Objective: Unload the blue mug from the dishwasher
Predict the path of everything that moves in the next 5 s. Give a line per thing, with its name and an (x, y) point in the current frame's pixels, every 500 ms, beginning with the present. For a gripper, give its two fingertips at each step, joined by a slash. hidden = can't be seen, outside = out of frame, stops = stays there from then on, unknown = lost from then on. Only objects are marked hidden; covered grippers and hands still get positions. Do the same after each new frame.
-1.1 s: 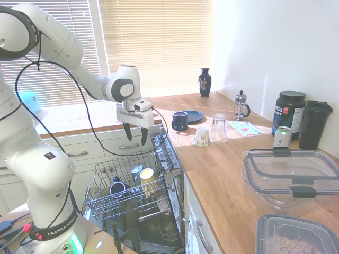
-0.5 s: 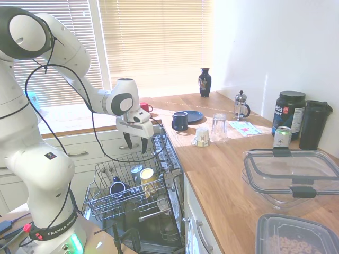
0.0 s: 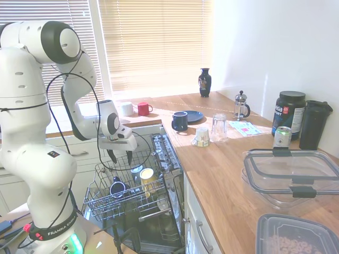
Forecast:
dark blue mug: (118, 189) (118, 189) (118, 189) (118, 189) (118, 189) (118, 189) (117, 189) (117, 189) (118, 188) (118, 187) (119, 174)
gripper: (129, 163)/(116, 162) (122, 168)/(108, 169) (121, 174)/(108, 176) (126, 177)/(113, 180) (131, 177)/(118, 179) (132, 181)/(119, 183) (130, 182)/(118, 184) (127, 183)/(120, 184) (124, 184)/(123, 184) (123, 181)/(122, 181) (123, 172)/(122, 172)

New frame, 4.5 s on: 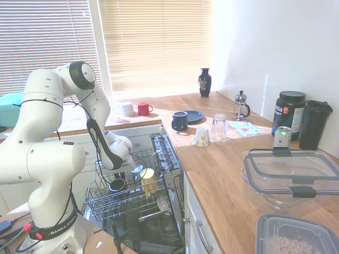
dark blue mug: (118, 187) (119, 174) (123, 158) (132, 141) (147, 131) (163, 126) (172, 127) (177, 128) (182, 130) (186, 130) (190, 130)
gripper: (123, 181)/(122, 181) (123, 172)/(122, 172) (127, 151)/(126, 151) (140, 132)/(139, 132) (155, 123)/(154, 123) (170, 121)/(169, 121) (181, 120)/(180, 120) (184, 124)/(184, 124) (188, 126)/(187, 126) (194, 126)/(193, 126) (199, 119)/(196, 119)

